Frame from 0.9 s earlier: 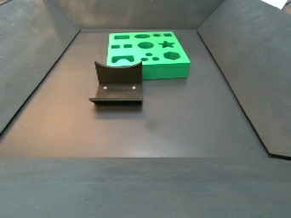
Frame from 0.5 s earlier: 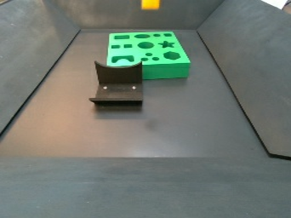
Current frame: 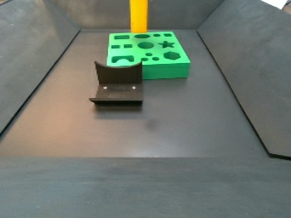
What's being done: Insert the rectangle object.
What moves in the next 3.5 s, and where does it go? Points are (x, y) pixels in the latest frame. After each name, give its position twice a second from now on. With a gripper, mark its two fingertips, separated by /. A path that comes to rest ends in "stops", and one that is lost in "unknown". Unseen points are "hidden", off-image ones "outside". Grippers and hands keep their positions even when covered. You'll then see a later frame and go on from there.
yellow rectangular block: (139, 10) (133, 14) (128, 17) (125, 17) (119, 17) stops
robot gripper: outside outside (117, 1)/(137, 1) (114, 2)/(133, 1) (107, 2)/(127, 2) (106, 3)/(125, 2) (108, 2)/(127, 1) (108, 1)/(128, 1)

